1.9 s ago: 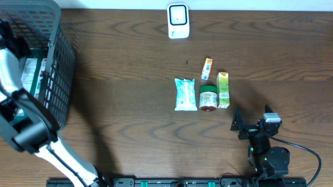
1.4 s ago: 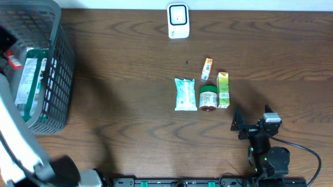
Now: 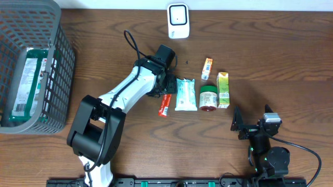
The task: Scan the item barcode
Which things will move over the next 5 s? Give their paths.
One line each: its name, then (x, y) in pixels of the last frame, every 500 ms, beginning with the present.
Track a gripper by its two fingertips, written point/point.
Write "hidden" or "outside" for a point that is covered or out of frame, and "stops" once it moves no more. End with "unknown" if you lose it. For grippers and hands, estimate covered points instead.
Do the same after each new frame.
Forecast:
large green 3M package: (30, 85) (30, 85) (30, 85) (30, 85) (30, 85) (30, 85) (30, 85) (30, 85) (50, 84) (83, 84) (116, 83)
left gripper: (175, 87)/(163, 88) (148, 72)/(146, 84) (73, 66)/(78, 81) (32, 55)/(25, 70) (32, 55)/(24, 70) (40, 61)/(34, 76) (41, 65)/(35, 79) (41, 69)/(36, 78) (59, 71)/(55, 79) (89, 74)/(86, 82) (119, 76)/(118, 86)

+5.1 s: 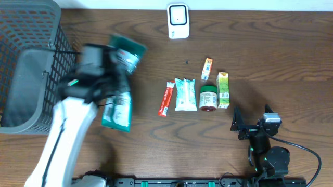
large green 3M package: (122, 83) (135, 90) (148, 97) (150, 96) (143, 95) (137, 96) stops
left gripper: (125, 77)/(124, 86) (143, 84)/(139, 91) (160, 91)/(155, 96) (166, 92)/(159, 96) (166, 91)/(157, 95) (156, 82)/(146, 87) (123, 66)/(118, 76) (98, 62)/(102, 74) (101, 58)/(106, 73) stops

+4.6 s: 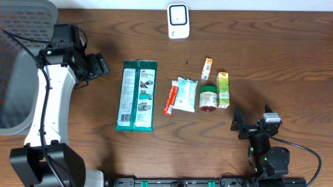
right gripper: (237, 106)/(267, 105) (237, 106)/(267, 105) (237, 106)/(267, 105) (237, 106)/(267, 105) (241, 105)/(263, 110) (246, 104)/(258, 117) (251, 103)/(252, 124) (241, 86)/(240, 103) (233, 75)/(231, 90) (228, 73)/(227, 89) (224, 69)/(229, 83)

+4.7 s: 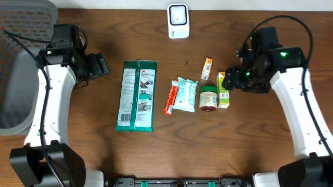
right gripper: (227, 73)/(226, 88) (222, 67)/(231, 79) (217, 61)/(236, 70) (214, 61)/(238, 66) (214, 72)/(238, 74) (214, 75)/(235, 76) (215, 78)/(234, 78) (216, 81)/(232, 81) (217, 82)/(232, 82) (218, 83)/(231, 83) (217, 81)/(229, 81)

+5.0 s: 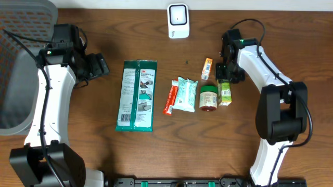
green and yellow drink carton: (224, 88) (232, 77) (249, 72) (251, 70) (248, 70) (245, 69) (245, 64) stops
right gripper: (217, 81)/(229, 81) (226, 72)/(238, 72) (242, 72)/(255, 76) (244, 74)/(256, 77) (241, 73)/(254, 75) (239, 71)/(251, 73) (236, 71)/(253, 72) (249, 55)/(255, 68) (247, 49)/(254, 59) (240, 54)/(253, 61) (249, 39)/(263, 48)

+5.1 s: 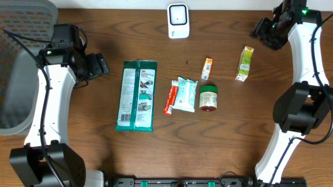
green and yellow drink carton: (245, 63) (245, 63) (246, 65) (251, 62) (255, 61) (257, 63) (259, 65) (256, 73) (253, 83) (250, 92) (252, 94)
right gripper: (252, 34)/(265, 45) (242, 47)/(256, 55) (245, 49)/(256, 54) (251, 46)/(262, 51) (254, 46)/(266, 51) (254, 50)/(266, 56) (254, 54)/(266, 60) (251, 66)/(263, 72) (247, 80)/(258, 86) (243, 91)/(255, 97) (240, 91)/(257, 97)

